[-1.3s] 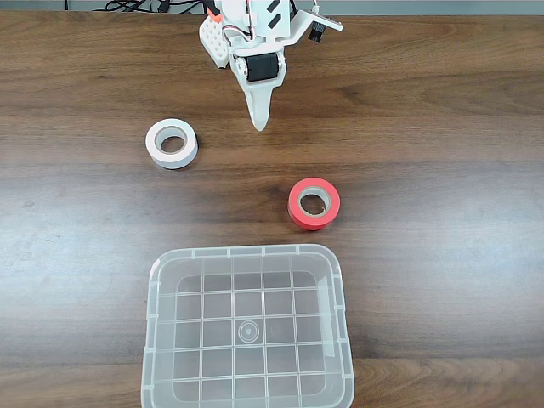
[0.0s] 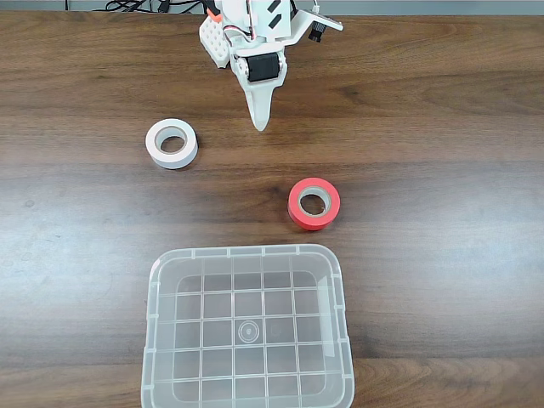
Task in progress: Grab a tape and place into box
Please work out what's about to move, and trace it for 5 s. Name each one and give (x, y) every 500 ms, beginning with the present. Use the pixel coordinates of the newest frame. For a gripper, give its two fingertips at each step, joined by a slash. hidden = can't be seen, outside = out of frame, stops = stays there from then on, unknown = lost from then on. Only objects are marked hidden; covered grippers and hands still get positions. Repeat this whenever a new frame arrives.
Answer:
white tape roll: (172, 144) (172, 144) (172, 144) (172, 144) (172, 144) (172, 144) (172, 144) (173, 141) (170, 126) (160, 111) (203, 171)
gripper: (259, 130)/(259, 130) (204, 139)/(203, 139) (158, 120)/(158, 120) (164, 109)/(164, 109) (148, 133)/(148, 134) (161, 147)/(160, 149) (162, 155)/(154, 179) (172, 156)/(166, 176) (169, 148)/(168, 153) (154, 124)/(152, 128) (189, 171)/(188, 174)

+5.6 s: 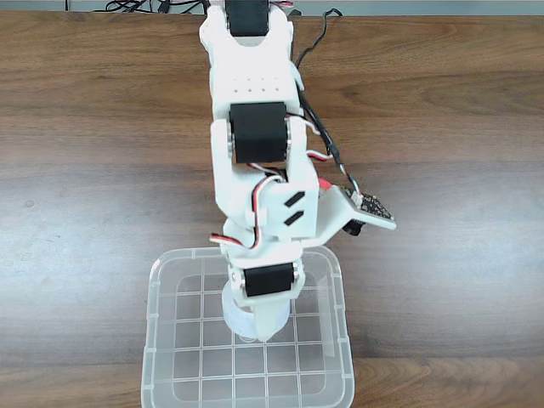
white tape roll: (256, 309) (261, 346) (263, 361) stops
gripper: (260, 324)/(262, 330) (261, 340)/(268, 365) (260, 322)/(267, 350) (257, 246)/(260, 262) (265, 87)/(265, 88) (251, 51)/(252, 51) (251, 124)/(251, 124) (251, 134)/(251, 134) (252, 139)/(252, 139) (250, 139)/(250, 139) (247, 139)/(247, 140)

